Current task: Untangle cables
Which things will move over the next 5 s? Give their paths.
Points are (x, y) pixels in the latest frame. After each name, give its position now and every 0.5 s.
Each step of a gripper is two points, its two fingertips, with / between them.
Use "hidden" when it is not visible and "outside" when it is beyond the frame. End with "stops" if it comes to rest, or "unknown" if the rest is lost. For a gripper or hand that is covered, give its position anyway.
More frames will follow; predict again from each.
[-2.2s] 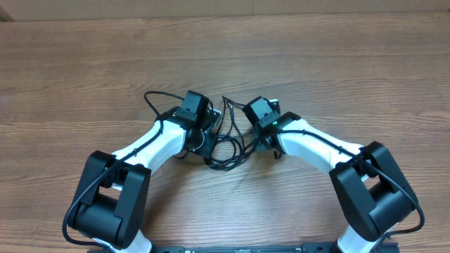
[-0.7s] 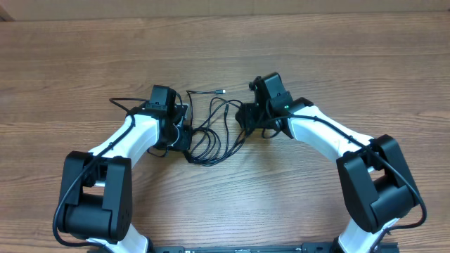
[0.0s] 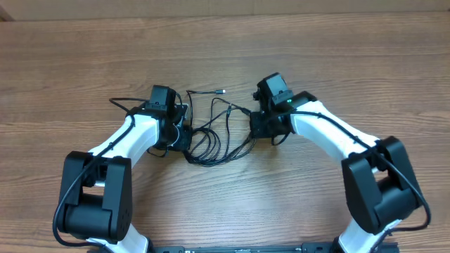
black cable with silver plug: (228, 131) (233, 131) (232, 129) (228, 120) (230, 120) (233, 122) (237, 124) (235, 121) stops
black coiled cable: (207, 136) (213, 138) (216, 136) (213, 126) (216, 123) (216, 121) (211, 125) (205, 133) (204, 134) (206, 135) (207, 136)
robot's left gripper: (185, 145)/(185, 145) (184, 136)/(198, 137) (195, 136)/(196, 136) (194, 131)/(194, 131) (201, 133)/(201, 133) (200, 131)/(200, 131) (194, 131)/(194, 131) (183, 144)/(183, 144) (171, 143)/(188, 142) (188, 124)/(188, 124) (199, 136)/(199, 136)
robot's right gripper: (259, 138)/(259, 138) (267, 132)/(267, 132) (255, 136)/(265, 134) (256, 158)/(265, 164) (244, 144)/(252, 151) (253, 152)/(253, 152) (285, 156)/(285, 156) (282, 104)/(286, 105) (270, 134)/(301, 139) (210, 171)/(238, 168) (205, 172)/(222, 169)

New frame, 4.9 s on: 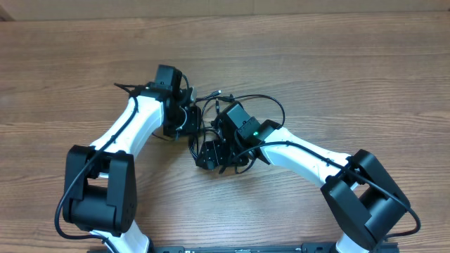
robot's left gripper: (198, 130)/(198, 130) (189, 138)/(204, 137) (151, 137)/(179, 125) (157, 150)/(179, 140) (145, 149)/(173, 138) (145, 149)/(173, 137) (144, 148)/(173, 136) (144, 148)/(173, 136) (144, 148)/(173, 136) (144, 148)/(173, 136) (156, 144)/(166, 139)
robot's right gripper: (202, 173)/(224, 169) (207, 171)/(222, 169) (192, 163)/(208, 157) (205, 156)/(223, 152) (197, 156)/(208, 152) (225, 156)/(238, 153) (191, 163)/(205, 158) (190, 171)/(197, 168) (189, 164)/(197, 161) (197, 142)/(197, 142) (212, 155)/(218, 155)

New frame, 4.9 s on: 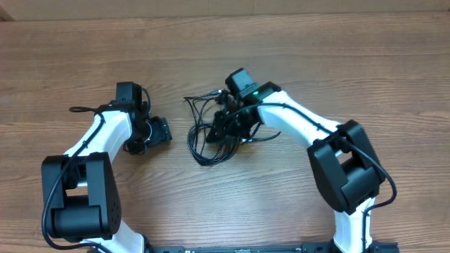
black cable with silver plug: (236, 120) (240, 121) (242, 121) (242, 121) (252, 123) (264, 128) (267, 130) stops
black coiled cable: (208, 134) (213, 135) (214, 135) (214, 135) (222, 135) (230, 136) stops
robot's left gripper: (148, 147)/(170, 137) (165, 144)/(166, 143) (165, 144)/(166, 143) (165, 144)/(166, 143) (166, 145)/(166, 145) (189, 138)/(190, 136) (185, 142)/(190, 139) stops
robot's right gripper: (212, 150)/(217, 150) (223, 157)/(231, 157) (207, 163)/(220, 160) (211, 170)/(225, 159) (223, 169)/(223, 169) (216, 135)/(216, 135) (222, 145)/(229, 144) (210, 149)/(219, 146) (217, 144)/(231, 140) (199, 150)/(221, 143) (209, 147)/(220, 146)

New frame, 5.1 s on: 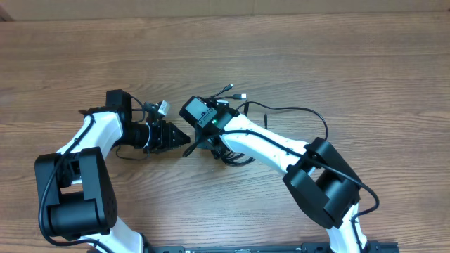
black cable with silver plug: (267, 130) (265, 131) (259, 124) (256, 122) (252, 124) (253, 126) (254, 128) (256, 130) (252, 131) (252, 131) (253, 126)
black coiled cable: (231, 136) (225, 138) (214, 127) (213, 124) (204, 133) (206, 139) (211, 143) (216, 147) (210, 149) (209, 151) (212, 143)
robot's left gripper: (183, 143)/(189, 140) (183, 143)/(189, 140) (182, 144)/(190, 141) (196, 139)/(202, 134) (185, 151)/(185, 151) (158, 149)/(158, 149) (147, 152)/(147, 152) (171, 144)/(190, 132) (202, 138)/(210, 135) (198, 146)/(212, 143) (208, 129)/(208, 129)
robot's right gripper: (211, 147)/(221, 147) (211, 153)/(211, 153) (195, 131)/(195, 131) (188, 127)/(188, 127) (196, 133)/(196, 133) (268, 144)/(268, 144) (331, 134)/(331, 134) (261, 151)/(261, 151) (242, 161)/(244, 160) (241, 159)/(243, 159) (248, 148)/(248, 148)

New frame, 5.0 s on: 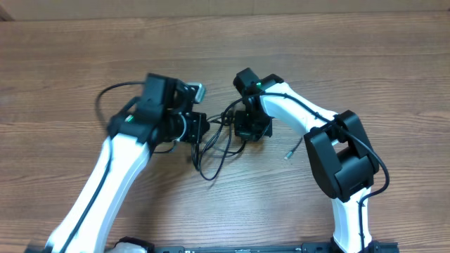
black cable with silver plug: (253, 126) (248, 122) (250, 126) (252, 128) (249, 130) (238, 126) (236, 125) (236, 125) (237, 128) stops
black coiled cable: (212, 143) (213, 137) (227, 146) (231, 150) (222, 155) (215, 150) stops
robot's left gripper: (208, 129)/(208, 129) (156, 121)/(156, 121) (148, 130)/(184, 120) (204, 138)/(218, 136) (211, 145)/(211, 145) (192, 126)/(192, 126) (190, 122)/(191, 122) (190, 122)/(191, 122) (187, 122)/(188, 122) stops
robot's right gripper: (248, 148)/(248, 148) (277, 135)/(277, 135) (257, 129)/(278, 132) (240, 150)/(263, 151) (222, 151)/(246, 151) (232, 147)/(242, 148) (209, 138)/(223, 136) (213, 136)/(217, 136) (228, 136)/(228, 136) (241, 114)/(241, 114) (267, 115)/(283, 120)

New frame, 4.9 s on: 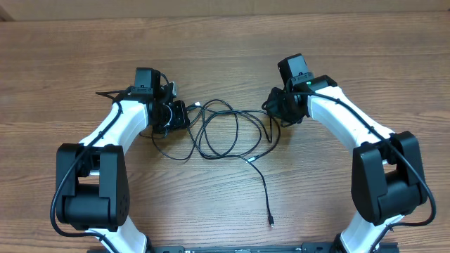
black cable with silver plug: (239, 129) (239, 129) (238, 128) (238, 127) (238, 127) (238, 127) (238, 128) (243, 126) (249, 123) stops
robot's left gripper: (187, 122)/(188, 122) (186, 122)/(188, 122) (186, 122)/(188, 122) (186, 122)/(188, 121) (186, 122)/(188, 121) (186, 122)/(188, 121) (185, 123)/(188, 122) (184, 123)/(188, 122) (177, 126)/(189, 122) (204, 103)/(207, 103) (211, 112)/(220, 111)
robot's right gripper: (272, 117)/(279, 119) (233, 111)/(260, 115) (215, 132)/(215, 132) (199, 133)/(209, 131) (203, 125)/(210, 124) (202, 126)/(208, 125) (205, 127)/(205, 127) (284, 106)/(288, 106) (303, 108)/(335, 118) stops

